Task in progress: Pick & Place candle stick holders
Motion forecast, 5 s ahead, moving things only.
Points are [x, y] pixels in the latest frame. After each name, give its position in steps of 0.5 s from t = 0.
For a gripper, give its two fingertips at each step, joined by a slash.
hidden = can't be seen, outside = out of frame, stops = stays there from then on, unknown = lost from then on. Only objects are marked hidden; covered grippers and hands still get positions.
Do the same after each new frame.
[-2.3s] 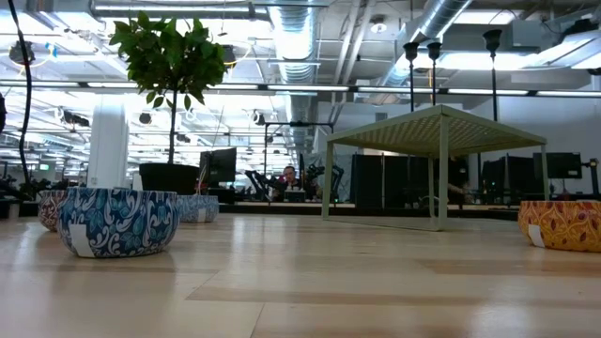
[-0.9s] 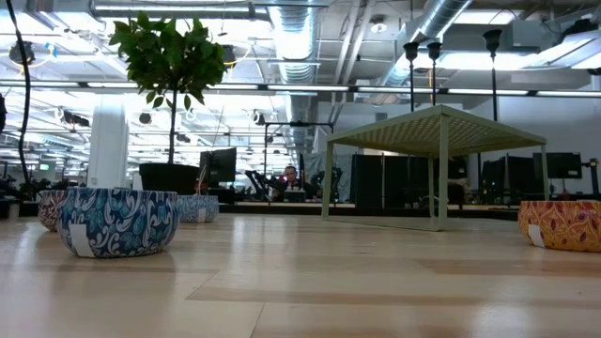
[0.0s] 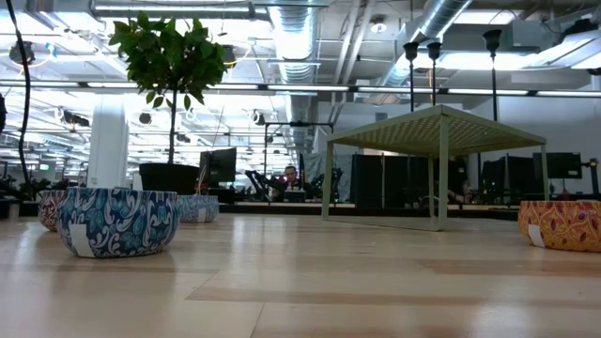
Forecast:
black candlestick holder: hidden [577, 59] [462, 48] [440, 47] [451, 53] [465, 58] [480, 62] [482, 67] [480, 73] [479, 78] [482, 79]
right gripper: outside outside outside outside outside outside [515, 8]/[509, 5] [510, 15]/[504, 11] [505, 24]/[499, 20] [500, 33]/[493, 28] [501, 38]/[494, 34]

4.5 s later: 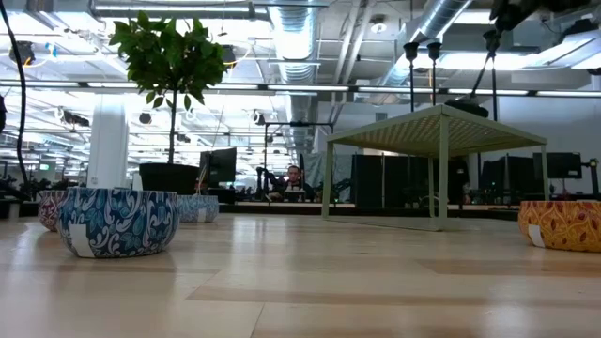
black candlestick holder: [479, 78] [482, 79] [484, 80] [481, 80] [470, 78] [465, 76] stops
left gripper: outside outside outside outside outside outside [446, 23]/[424, 25] [452, 72]/[429, 75] [447, 89]/[424, 90] [452, 73]/[430, 76] [456, 84]/[433, 87]
right gripper: [500, 33]/[493, 28] [501, 38]/[494, 34] [502, 43]/[495, 40] [515, 37]/[492, 40] [526, 18]/[508, 18] outside outside outside outside outside outside

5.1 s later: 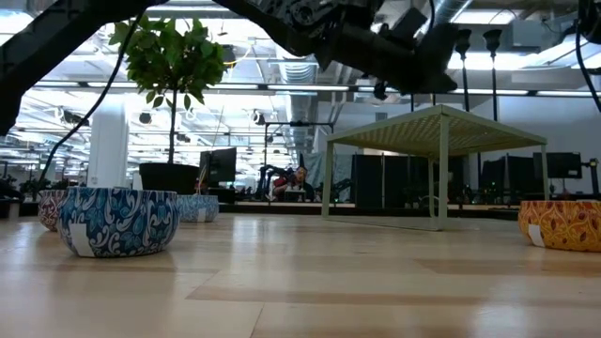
right gripper: outside outside outside [538, 54]/[545, 54] [520, 71]/[525, 77] [501, 70]/[507, 82] [476, 69]/[487, 81] [461, 83]/[477, 89] [460, 90]/[476, 93] [460, 94]/[476, 96] [458, 96]/[475, 97]

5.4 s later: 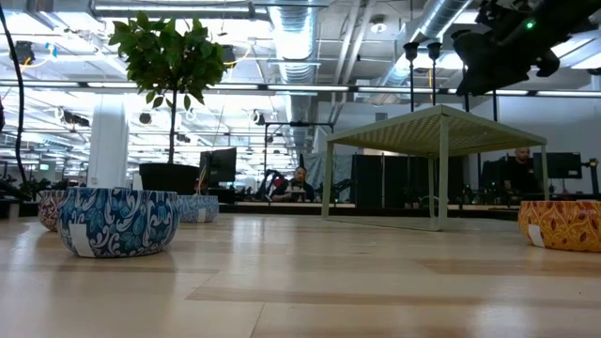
left gripper: outside outside outside outside outside outside outside outside [202, 120]/[197, 116] [215, 170]/[208, 167] [203, 193]/[196, 192]
right gripper: [456, 94]/[473, 95] [460, 96]/[471, 97] [464, 97]/[471, 98] [467, 97]/[473, 98] [468, 98]/[476, 100] [466, 89]/[483, 91] [519, 51]/[534, 54] [568, 19]/[579, 23] outside outside outside

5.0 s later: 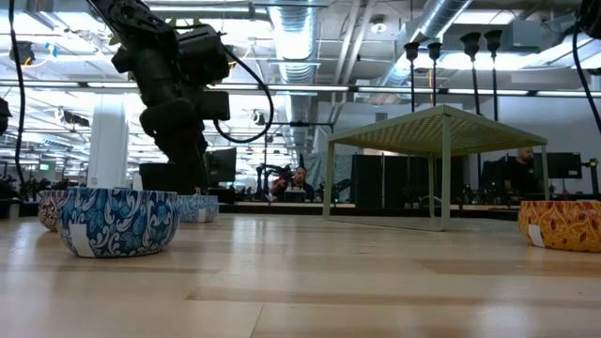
light blue patterned bowl: [195, 208] [195, 208] [195, 208] [195, 208] [195, 208] [197, 207] [213, 186] [258, 119] [311, 98] [356, 102] [367, 115]
left gripper: [203, 193]/[196, 192] [202, 194]/[195, 193] [198, 201]/[195, 200] [195, 206]/[192, 205] [193, 211]/[192, 209] [196, 213]/[193, 210] [215, 191]/[207, 190] [270, 120]/[248, 124] [326, 98]/[299, 104] [371, 102]/[343, 108] [380, 114]/[351, 118]

